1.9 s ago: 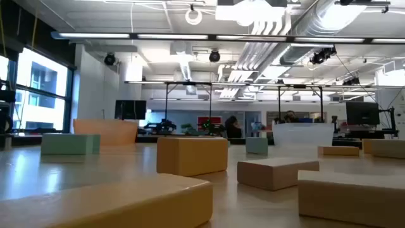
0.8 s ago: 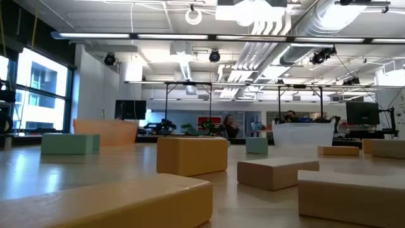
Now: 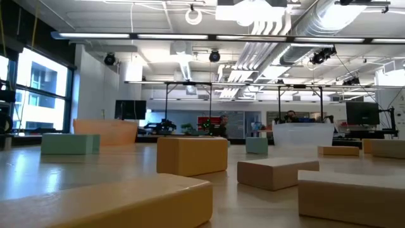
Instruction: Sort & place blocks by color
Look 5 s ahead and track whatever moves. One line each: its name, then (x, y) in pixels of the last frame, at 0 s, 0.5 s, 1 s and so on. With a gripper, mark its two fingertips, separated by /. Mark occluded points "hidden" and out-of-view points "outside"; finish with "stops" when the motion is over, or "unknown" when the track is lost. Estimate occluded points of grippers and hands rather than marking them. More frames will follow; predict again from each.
robot's left gripper: outside outside outside outside outside outside outside (114, 33)/(109, 21) (105, 80)/(99, 72) (93, 113)/(85, 106) (86, 136)/(76, 134)

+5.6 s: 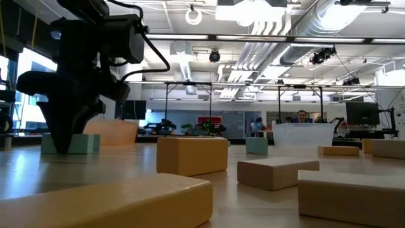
long green block: (68, 144) (103, 116) (137, 87) (133, 92) (109, 99) (105, 104) (103, 109) (104, 114) hidden hidden hidden
robot's left gripper: (76, 155)/(71, 156) (90, 139)/(89, 138) (141, 95)/(144, 93) (131, 96)/(136, 95) (107, 103)/(113, 103) (101, 111)/(108, 111) (101, 114)/(109, 114) (104, 119)/(111, 120) (101, 120)/(114, 120) (112, 112)/(125, 110) (135, 92)/(146, 86)
robot's right gripper: outside outside outside outside outside outside (287, 2)/(287, 2) (282, 4)/(282, 4) (282, 7)/(283, 12) (302, 45)/(304, 50) (324, 85)/(323, 87)

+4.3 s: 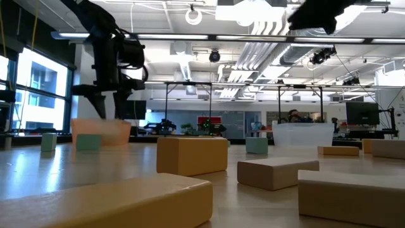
flat orange block: (339, 151) (339, 151) (339, 151) (339, 151) (339, 151) (339, 151) (339, 151) (339, 151) (339, 151) (327, 134) (303, 114)
robot's left gripper: (105, 119)/(120, 117) (127, 99)/(139, 95) (139, 81)/(150, 74) (137, 64)/(147, 54) (138, 55)/(146, 44) (138, 56)/(145, 46) stops
robot's right gripper: (289, 24)/(290, 30) (319, 70)/(319, 73) (340, 105)/(337, 107) (335, 116)/(332, 116) (342, 117)/(338, 119) (342, 134)/(338, 134) (337, 137)/(331, 137) (328, 145)/(322, 145) (334, 157)/(330, 156) (314, 133)/(315, 134) (275, 99)/(279, 100)

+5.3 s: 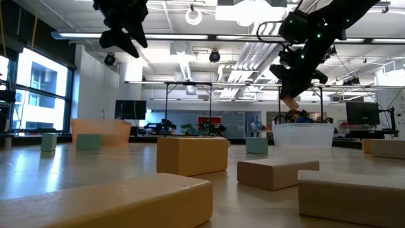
flat orange block: (289, 101) (299, 122) hidden hidden hidden hidden hidden hidden hidden hidden hidden
robot's left gripper: (139, 57)/(146, 48) (141, 55)/(149, 46) (151, 49)/(161, 38) (153, 45)/(163, 34) (169, 23)/(177, 7) outside outside outside (204, 37)/(214, 32) (192, 83)/(211, 77) (195, 117)/(219, 114)
robot's right gripper: (282, 99)/(287, 99) (291, 122)/(296, 122) (293, 131)/(300, 131) (287, 113)/(297, 114) (281, 76)/(290, 80) (282, 69)/(290, 74) (283, 71)/(291, 76) (288, 76)/(296, 81) (291, 78)/(298, 83) stops

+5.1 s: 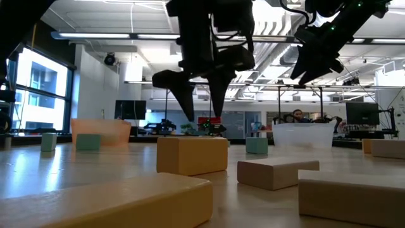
tan block: hidden hidden hidden hidden (227, 80) (242, 25) hidden hidden hidden hidden (300, 6)
robot's left gripper: (197, 122)/(221, 119) (203, 134)/(229, 131) (203, 150)/(225, 149) (206, 152)/(214, 152) (225, 92)/(232, 86) (246, 28)/(252, 17) outside outside outside outside (274, 2)/outside
robot's right gripper: (292, 79)/(299, 84) (292, 79)/(299, 84) (292, 79)/(300, 84) (289, 74)/(295, 81) (286, 30)/(282, 46) outside outside outside outside outside outside

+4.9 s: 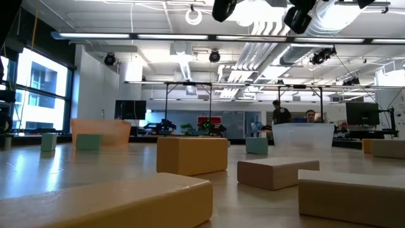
robot's left gripper: outside (260, 21)/outside (238, 41)/(250, 25) (226, 51)/(238, 40) (193, 59)/(202, 53) (153, 64)/(158, 64) (116, 84)/(121, 86) (95, 103)/(102, 106) (93, 120)/(102, 123) (86, 133)/(95, 136) (87, 146)/(93, 149)
robot's right gripper: outside (334, 17)/(330, 31) outside outside outside outside outside outside outside outside (388, 54)/(397, 78)

